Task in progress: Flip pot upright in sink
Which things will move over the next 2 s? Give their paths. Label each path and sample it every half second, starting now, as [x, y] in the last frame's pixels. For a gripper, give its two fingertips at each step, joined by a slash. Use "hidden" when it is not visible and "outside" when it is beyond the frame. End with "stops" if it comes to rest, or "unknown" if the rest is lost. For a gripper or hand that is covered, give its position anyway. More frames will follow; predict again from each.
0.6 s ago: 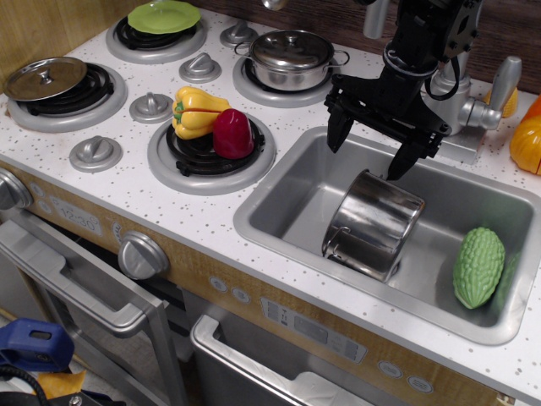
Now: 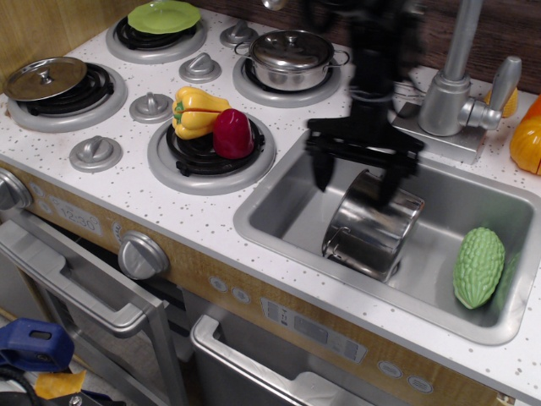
steel pot: [373, 226] [371, 226] [362, 224] [354, 223] [345, 222]
black gripper: [322, 190]/[382, 207] [316, 199]/[372, 202] [331, 206]/[380, 208] [346, 212]/[388, 214] [362, 218]/[396, 220]

